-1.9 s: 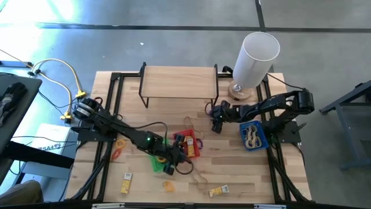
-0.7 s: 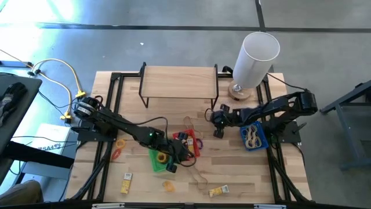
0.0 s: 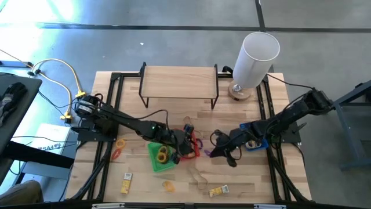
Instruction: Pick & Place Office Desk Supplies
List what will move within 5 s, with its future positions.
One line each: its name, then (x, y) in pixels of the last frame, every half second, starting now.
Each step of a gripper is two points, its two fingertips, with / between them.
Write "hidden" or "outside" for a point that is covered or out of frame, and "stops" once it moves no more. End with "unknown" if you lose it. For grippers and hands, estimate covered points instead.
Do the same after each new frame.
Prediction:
light purple ring: (208, 153) (206, 153) (205, 153) (205, 153) (205, 153) (205, 154) (196, 156) (171, 157) (163, 154) stops
robot's left gripper: (198, 146)/(195, 151) (201, 148)/(199, 153) (207, 149)/(204, 154) (207, 153)/(204, 159) (207, 153)/(205, 157) (205, 156)/(205, 156) (201, 157)/(200, 157) (173, 157)/(173, 157) (161, 154)/(161, 154) (160, 151)/(160, 151) (161, 148)/(161, 151)
robot's right gripper: (210, 156)/(210, 156) (208, 158)/(208, 158) (208, 157)/(208, 157) (208, 157)/(208, 157) (208, 156)/(208, 156) (208, 158)/(208, 156) (206, 156)/(204, 146) stops

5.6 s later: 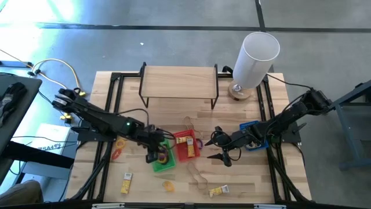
robot's left gripper: (161, 146)/(161, 151) (155, 140)/(156, 145) (153, 139)/(155, 147) (134, 129)/(138, 137) (127, 133)/(134, 137) (121, 138)/(130, 140) (120, 144)/(129, 146) (119, 145)/(128, 147) (119, 146)/(128, 147) (120, 144)/(128, 146) (124, 145)/(127, 146)

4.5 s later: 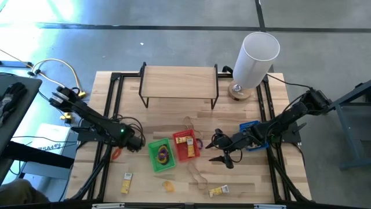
robot's left gripper: (120, 144)/(128, 146) (124, 145)/(127, 146) (128, 144)/(128, 144) (140, 140)/(140, 140) (160, 142)/(160, 142) (163, 150)/(163, 150) (162, 149)/(162, 150) (161, 148)/(163, 152) (162, 142)/(164, 147) (164, 138)/(165, 143) (165, 136)/(167, 141)
robot's right gripper: (208, 160)/(206, 149) (208, 160)/(206, 149) (208, 160)/(206, 149) (208, 160)/(206, 149) (208, 160)/(205, 149) (208, 160)/(205, 149) (208, 160)/(205, 149) (208, 160)/(205, 149) (208, 159)/(205, 148) (207, 134)/(211, 125) (205, 129)/(210, 122)

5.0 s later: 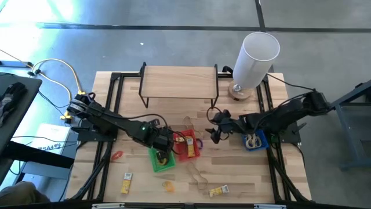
tan rubber band: (192, 126) (192, 126) (192, 126) (192, 126) (192, 126) (194, 126) (202, 126) (218, 127) (238, 132) hidden hidden
robot's right gripper: (205, 129)/(210, 122) (198, 133)/(201, 125) (197, 131)/(201, 124) (197, 133)/(201, 125) (198, 130)/(200, 127) (200, 127)/(200, 127) (209, 121)/(209, 121) (221, 123)/(221, 123) (236, 122)/(237, 122) (251, 125)/(251, 125) (258, 134)/(258, 134)

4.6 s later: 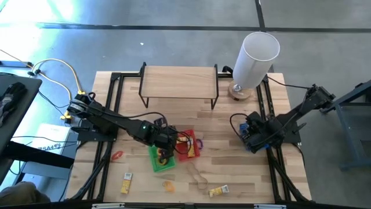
robot's right gripper: (251, 126)/(251, 126) (259, 135)/(259, 135) (263, 133)/(263, 133) (260, 126)/(260, 126) (262, 127)/(262, 127) (259, 118)/(259, 118) (262, 127)/(262, 127) (260, 128)/(260, 128) (264, 131)/(264, 131) (252, 133)/(252, 133) (250, 137)/(250, 137)

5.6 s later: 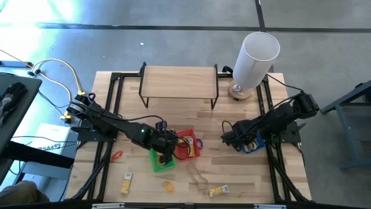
dark purple ring: (199, 144) (199, 144) (199, 144) (199, 144) (199, 144) (199, 144) (199, 144) (199, 144) hidden (210, 141) (208, 143)
robot's left gripper: (173, 139)/(174, 144) (173, 139)/(174, 144) (173, 138)/(174, 144) (173, 138)/(174, 143) (173, 138)/(174, 143) (173, 138)/(174, 143) (173, 139)/(173, 144) (173, 139)/(174, 144) (179, 140)/(179, 146) (192, 141)/(192, 147) (201, 141)/(201, 146)
robot's right gripper: (250, 138)/(250, 138) (251, 138)/(254, 135) (248, 136)/(250, 134) (220, 141)/(220, 138) (205, 140)/(206, 132) (200, 143)/(201, 133) (199, 145)/(200, 136) (201, 141)/(201, 140) (208, 133)/(208, 133) (210, 139)/(210, 139) (208, 143)/(208, 143)

